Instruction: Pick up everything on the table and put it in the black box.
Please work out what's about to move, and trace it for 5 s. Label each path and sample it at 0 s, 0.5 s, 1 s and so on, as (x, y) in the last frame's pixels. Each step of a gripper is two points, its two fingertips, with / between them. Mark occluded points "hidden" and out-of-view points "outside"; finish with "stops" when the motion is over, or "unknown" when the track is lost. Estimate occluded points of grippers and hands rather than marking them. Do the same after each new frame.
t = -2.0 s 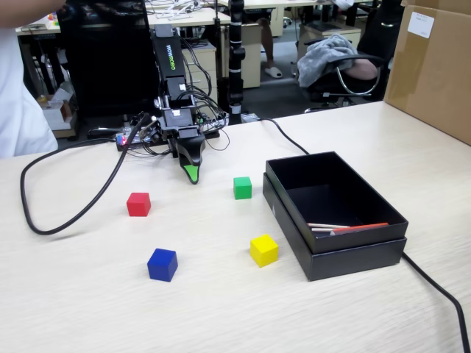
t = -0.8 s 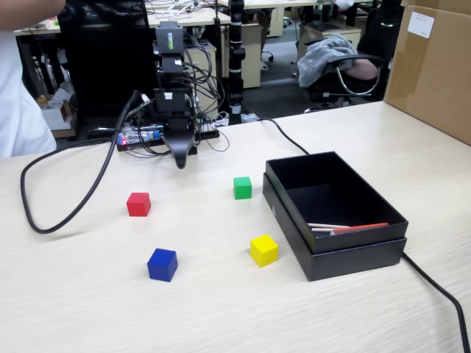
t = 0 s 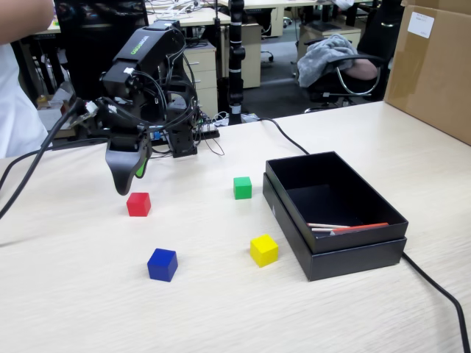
red cube: (138, 204) (138, 204) (147, 193) (194, 159) (281, 149) (298, 180) (308, 198) stops
blue cube: (163, 265) (163, 265) (163, 265) (163, 265) (163, 265) (163, 265) (163, 265) (163, 265) (163, 265) (164, 262) (183, 249)
black robot gripper: (139, 178)/(123, 195) (138, 201)/(130, 215) (146, 193)/(142, 206) (192, 160)/(193, 170) (271, 152)/(287, 159) (287, 177)/(307, 186) (266, 189)/(278, 198) (189, 183)/(176, 189) (169, 238)/(148, 258) (167, 256)/(153, 279) (183, 246)/(181, 266)

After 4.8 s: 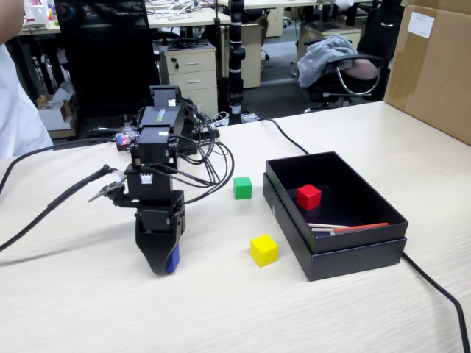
blue cube: (165, 258) (211, 235) (257, 211) (293, 194) (289, 201) stops
yellow cube: (264, 250) (264, 250) (264, 250) (264, 250) (264, 250) (264, 250) (263, 246) (273, 183) (286, 151) (295, 164) (304, 177)
black robot gripper: (166, 256)/(161, 275) (209, 232)/(212, 251) (253, 209)/(262, 228) (287, 185)/(302, 201) (274, 175)/(292, 179) (249, 219)/(263, 228) (255, 241)/(265, 256) (264, 188)/(276, 197) (263, 151)/(278, 155) (252, 150)/(266, 154) (241, 148)/(254, 152)

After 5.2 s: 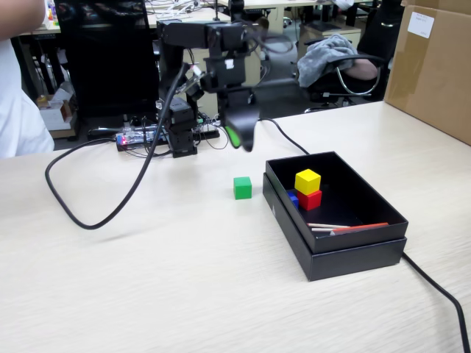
green cube: (242, 188) (242, 188) (242, 188) (242, 188) (270, 138) (305, 175) (287, 179) (283, 190) stops
black robot gripper: (237, 148)/(249, 152) (233, 177)/(235, 188) (238, 189)/(245, 204) (238, 189)/(244, 200) (262, 140)/(275, 146) (296, 179)/(313, 185) (280, 179)/(294, 188) (245, 150)/(257, 147) (199, 173)/(202, 166) (195, 186)/(199, 171) (196, 187)/(199, 165)

